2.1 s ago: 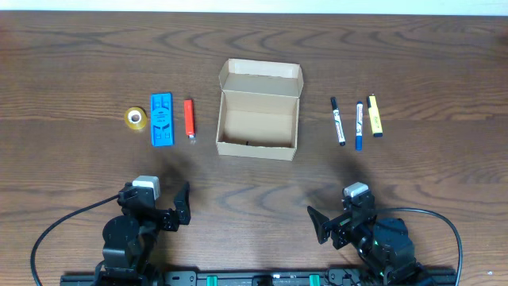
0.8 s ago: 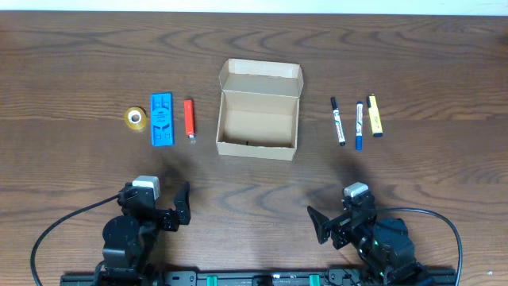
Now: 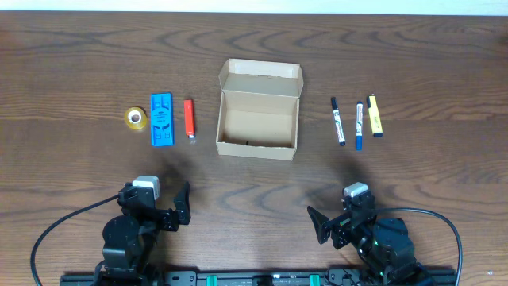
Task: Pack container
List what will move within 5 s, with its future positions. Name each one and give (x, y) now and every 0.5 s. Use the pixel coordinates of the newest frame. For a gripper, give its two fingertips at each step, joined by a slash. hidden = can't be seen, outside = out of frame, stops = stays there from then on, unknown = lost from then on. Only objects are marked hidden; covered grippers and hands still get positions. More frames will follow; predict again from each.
robot's left gripper: (151, 181)/(188, 185) (150, 181)/(187, 185) (143, 172)/(183, 175) (140, 145)/(179, 145) (148, 115)/(185, 114) (138, 118)/(172, 115) (144, 120)/(178, 118) (148, 117)/(182, 115) (156, 120)/(186, 119) (156, 122)/(183, 121) (159, 121)/(177, 120)

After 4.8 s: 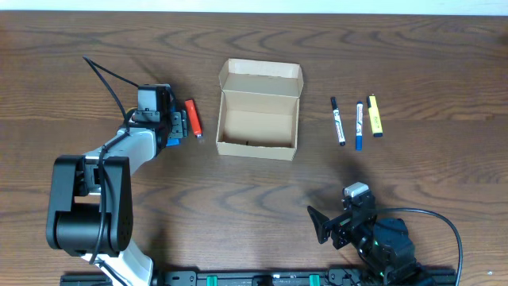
blue whiteboard eraser: (168, 119) (166, 118) (198, 112) (235, 106) (258, 114) (262, 122) (260, 125) (257, 132) (253, 137) stops
robot's left gripper: (157, 122)/(181, 120) (158, 121)/(175, 119) (149, 92)/(168, 93) (208, 86)/(225, 97) (255, 108)/(260, 127) (256, 109)/(255, 128) (258, 116)/(256, 134) (255, 120)/(254, 138) (256, 115)/(254, 144) (247, 76)/(257, 110) (146, 54)/(186, 60)

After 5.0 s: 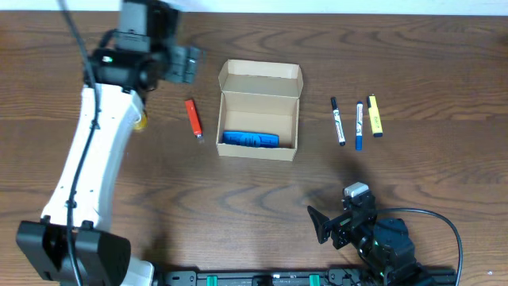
red stapler: (194, 118) (194, 118) (194, 118) (194, 118) (194, 118) (193, 118) (192, 118) (190, 120) (187, 90) (231, 92) (255, 104)
robot's left gripper: (146, 54)/(186, 60) (151, 74)/(188, 68) (164, 100)/(196, 86) (177, 117)/(209, 106) (182, 122)/(204, 115) (184, 121)/(203, 115) (188, 121)/(196, 118) (189, 121)/(194, 119) (187, 89)/(193, 89) (233, 79)/(237, 84) (261, 105)/(262, 111)

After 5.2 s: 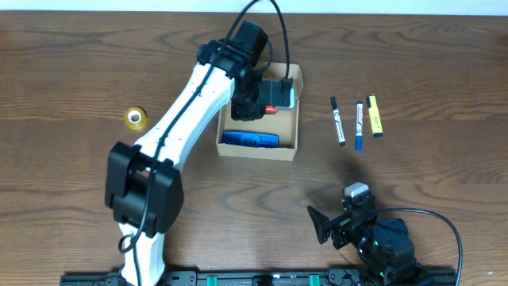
robot's left gripper: (261, 107)/(261, 113) (255, 112)/(254, 117) (252, 108)/(250, 116) (252, 103)/(250, 122) (239, 83)/(245, 107) (143, 81)/(167, 96) (119, 102)/(154, 107) (126, 110)/(159, 112) (117, 114)/(150, 114) (125, 121)/(157, 122) (128, 120)/(158, 121)

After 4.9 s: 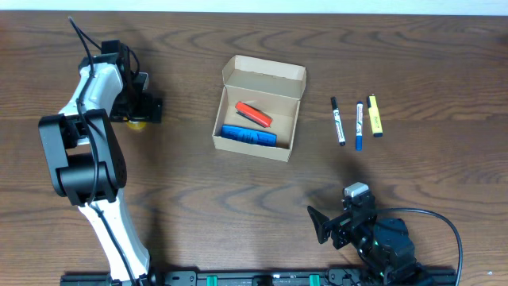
yellow tape roll: (136, 118) (139, 119) (139, 118) (139, 116) hidden hidden hidden hidden hidden hidden (285, 122)
robot's left gripper: (126, 120)/(159, 121) (132, 121)/(154, 122) (134, 122)/(151, 122) (135, 113)/(153, 114) (220, 85)/(238, 95) (272, 108)/(287, 119) (265, 109)/(282, 114) (273, 117)/(292, 119) (271, 123)/(295, 123) (268, 123)/(296, 125) (217, 99)/(250, 102)

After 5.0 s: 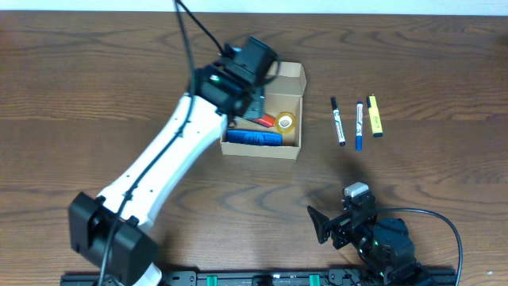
blue whiteboard eraser: (254, 137) (254, 137) (254, 137) (253, 138) (247, 139) (245, 137) (244, 137) stops
red stapler: (256, 117) (256, 117) (256, 117) (255, 117) (250, 118) (246, 116) (244, 116) stops
yellow tape roll: (285, 122) (285, 122) (285, 122) (284, 123) (279, 126) (275, 120) (273, 119) stops
open cardboard box: (263, 109) (263, 109) (263, 109) (262, 109) (256, 110) (252, 107) (248, 107) stops
robot's left gripper: (217, 99)/(250, 102) (194, 97)/(224, 102) (206, 112)/(233, 118) (210, 118)/(224, 121) (216, 122)/(217, 123) (214, 125)/(214, 125) (211, 126)/(212, 126) (196, 121)/(220, 122) (171, 105)/(201, 113) (172, 141)/(207, 171) (168, 138)/(205, 169)

